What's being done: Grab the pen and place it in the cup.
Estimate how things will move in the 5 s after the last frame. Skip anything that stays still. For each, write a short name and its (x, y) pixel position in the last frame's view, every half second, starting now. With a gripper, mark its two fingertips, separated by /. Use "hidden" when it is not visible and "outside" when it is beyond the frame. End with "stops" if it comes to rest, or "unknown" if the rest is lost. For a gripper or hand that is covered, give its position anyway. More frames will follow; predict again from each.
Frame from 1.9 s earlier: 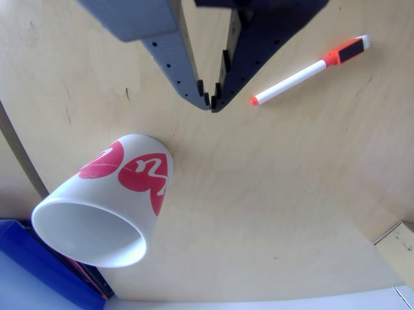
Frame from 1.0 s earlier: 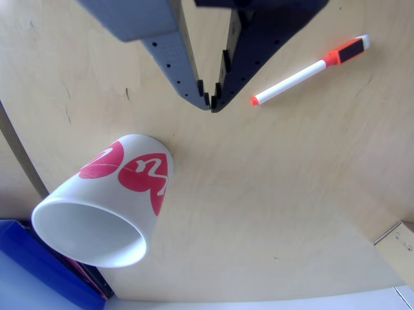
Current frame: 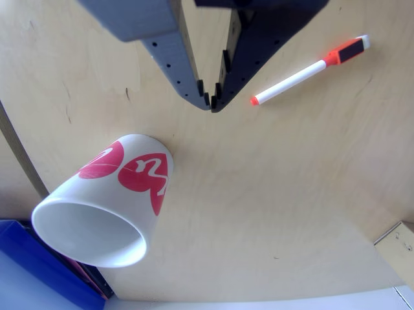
white marker pen with red cap: (312, 70) (312, 70) (312, 70) (312, 70) (312, 65) (312, 51) (298, 51) (262, 73) (256, 162) (203, 190) (212, 179)
grey and black gripper: (208, 110)/(214, 112) (208, 110)/(214, 112) (208, 110)/(214, 112) (208, 110)/(214, 112) (205, 110)/(214, 112) (196, 112)/(214, 112) (173, 111)/(214, 112) (131, 109)/(214, 112) (120, 109)/(214, 112) (129, 110)/(214, 112) (129, 110)/(214, 112)

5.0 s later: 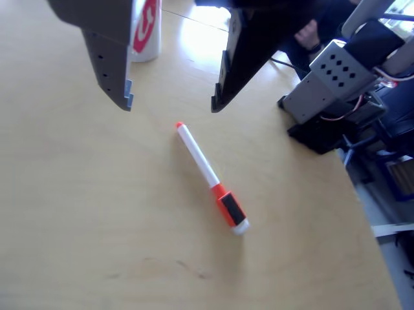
white marker pen with red cap: (212, 179) (193, 185) (212, 175) (220, 175) (221, 170) (228, 177) (214, 183) (210, 185) stops
grey and black gripper: (129, 110)/(214, 112) (129, 110)/(214, 112) (130, 111)/(214, 112) (156, 114)/(214, 112) (158, 114)/(214, 112) (186, 113)/(214, 112) (194, 112)/(215, 112) stops

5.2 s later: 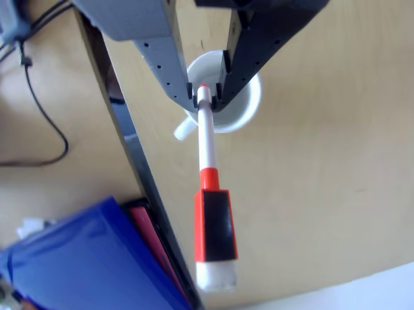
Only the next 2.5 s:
white marker pen with red cap: (210, 185) (210, 185) (210, 185) (209, 165) (221, 115) (225, 98)
grey and black gripper: (195, 112)/(215, 112) (195, 112)/(215, 112) (195, 112)/(215, 112) (189, 113)/(215, 112) (168, 114)/(214, 112) (156, 114)/(214, 112)

